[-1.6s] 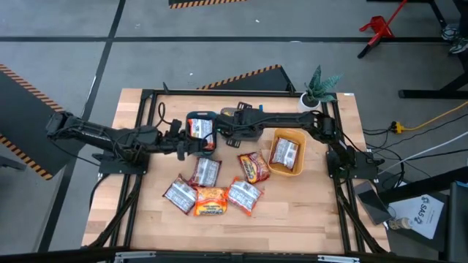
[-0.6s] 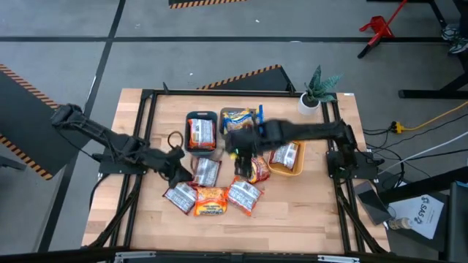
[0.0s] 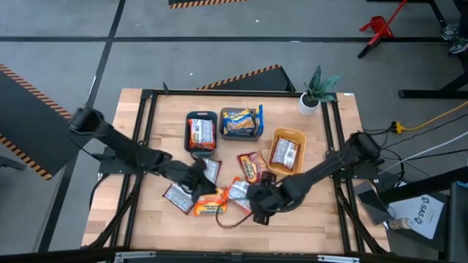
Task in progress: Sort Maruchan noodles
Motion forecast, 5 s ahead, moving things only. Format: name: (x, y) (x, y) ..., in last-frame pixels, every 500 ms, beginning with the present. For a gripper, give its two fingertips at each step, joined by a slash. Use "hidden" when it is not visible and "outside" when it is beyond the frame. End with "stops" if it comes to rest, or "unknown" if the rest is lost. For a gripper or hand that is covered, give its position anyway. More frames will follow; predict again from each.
orange noodle packet with white label: (244, 196) (244, 196) (243, 195) (242, 195) (240, 195) (238, 198) (234, 199) (229, 199) (214, 183) (206, 131) (201, 124)
robot's left gripper: (217, 189)/(218, 193) (230, 195)/(232, 200) (230, 192)/(232, 196) (226, 192)/(228, 197) (226, 192)/(228, 196) (226, 191)/(228, 196) (232, 189)/(234, 194) (231, 189)/(233, 194) (213, 155)/(216, 160) (194, 128)/(197, 131) (191, 125)/(195, 128)
robot's right gripper: (253, 205)/(256, 191) (253, 205)/(261, 197) (255, 196)/(264, 193) (253, 194)/(262, 192) (247, 192)/(256, 190) (237, 191)/(244, 188) (238, 197)/(241, 195) (236, 198)/(239, 196) (218, 184)/(220, 183) (209, 124)/(212, 123) (204, 124)/(207, 123)

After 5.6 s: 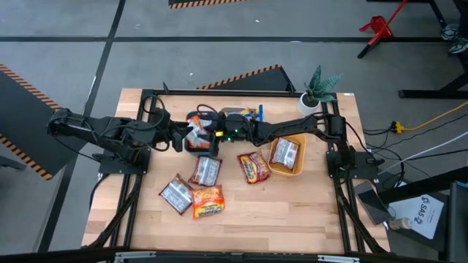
orange noodle packet with white label: (198, 132) (196, 138) (197, 142) stops
orange Maruchan packet with yellow logo: (208, 202) (208, 202) (208, 202) (208, 202) (208, 202) (208, 202) (211, 202) (211, 202) (217, 198) (219, 199) (217, 189)
robot's left gripper: (190, 123)/(193, 127) (189, 122)/(193, 126) (189, 121)/(193, 125) (190, 130)/(193, 134) (195, 188)/(196, 193) (194, 206)/(195, 212) (196, 205)/(198, 210) (197, 204)/(199, 209) (203, 198)/(205, 203) (204, 196)/(207, 201) (200, 183)/(203, 187)
robot's right gripper: (197, 136)/(199, 131) (196, 142)/(198, 137) (200, 151)/(201, 140) (215, 155)/(215, 142) (224, 187)/(223, 174) (219, 196)/(218, 184) (219, 194)/(218, 182) (219, 201)/(220, 192) (217, 203)/(218, 194) (219, 204)/(219, 199) (218, 202)/(218, 199)

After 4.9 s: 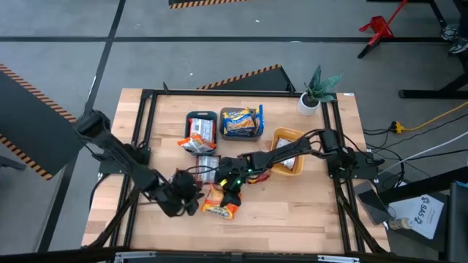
orange Maruchan packet with yellow logo: (222, 202) (205, 153) (195, 112) (201, 125) (200, 127) (200, 128) (199, 126) (199, 128) stops
robot's left gripper: (203, 190)/(205, 195) (190, 152)/(192, 155) (184, 139)/(186, 142) (184, 138)/(186, 142) (183, 137)/(186, 140) (183, 137)/(186, 140) (183, 137)/(186, 140) (183, 137)/(186, 140) (183, 136)/(185, 140) (183, 133)/(185, 137) (187, 140)/(189, 143)
robot's right gripper: (220, 205)/(220, 203) (203, 147)/(204, 144) (195, 114)/(197, 112) (200, 122)/(203, 121) (198, 124)/(201, 124) (194, 128)/(201, 125) (197, 121)/(204, 114) (206, 122)/(212, 114) (213, 129)/(218, 121) (204, 134)/(209, 125) (207, 106)/(212, 96)

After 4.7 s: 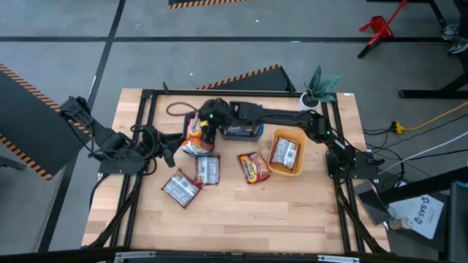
robot's left gripper: (183, 134)/(186, 137) (189, 142)/(191, 145) (193, 140)/(196, 142) (197, 125)/(199, 126) (196, 109)/(198, 110) (196, 106)/(197, 109) (189, 151)/(189, 154) (174, 167)/(175, 171) (165, 178)/(166, 183) (165, 183)/(166, 188) (181, 190)/(182, 194)
robot's right gripper: (201, 127)/(206, 117) (225, 86)/(232, 76) (286, 59)/(295, 50) (291, 75)/(297, 65) (276, 70)/(282, 61) (261, 69)/(264, 59) (271, 93)/(271, 84) (263, 148)/(262, 139) (242, 163)/(244, 154) (240, 170)/(244, 160) (240, 170)/(244, 161)

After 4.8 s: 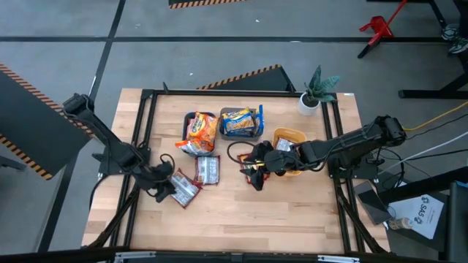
dark red noodle packet with white label: (182, 188) (186, 193) (190, 198) (200, 208) (205, 209) (206, 209) (207, 209) (206, 208) (204, 208) (205, 208) (212, 208)
robot's left gripper: (176, 190)/(177, 194) (187, 192)/(188, 195) (177, 180)/(179, 184) (193, 195)/(195, 198) (197, 196)/(200, 199) (200, 195)/(202, 198) (200, 195)/(202, 198) (201, 194)/(203, 197) (201, 193)/(204, 196) (202, 193)/(204, 196) (207, 197)/(209, 201)
robot's right gripper: (240, 171)/(244, 161) (240, 170)/(244, 161) (239, 170)/(243, 161) (239, 170)/(244, 161) (233, 173)/(238, 165) (228, 189)/(234, 185) (221, 205)/(226, 202) (215, 211)/(222, 207) (212, 212)/(218, 207) (215, 210)/(217, 208) (221, 207)/(221, 206)

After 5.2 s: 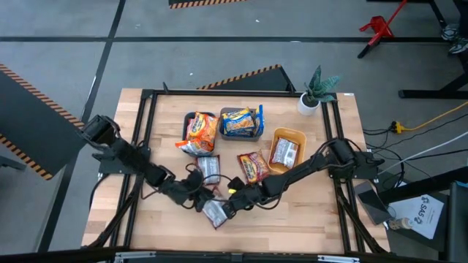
dark red noodle packet with white label: (215, 208) (225, 203) (226, 201) (226, 202) (227, 202) (227, 203) (226, 208) (223, 209) (223, 205) (225, 198) (255, 170)
robot's left gripper: (214, 194)/(215, 197) (226, 188)/(227, 193) (211, 201)/(212, 205) (213, 198)/(213, 201) (212, 202)/(212, 205) (211, 202)/(212, 205) (212, 201)/(212, 203) (215, 197)/(216, 200) (218, 195)/(219, 197) (216, 180)/(217, 182) (213, 161)/(213, 163)
robot's right gripper: (226, 203)/(226, 203) (236, 196)/(237, 196) (233, 203)/(239, 194) (234, 202)/(240, 193) (234, 203)/(241, 195) (236, 200)/(242, 192) (231, 209)/(236, 202) (225, 211)/(229, 205) (224, 208)/(225, 207) (227, 202)/(227, 202) (260, 173)/(260, 173)

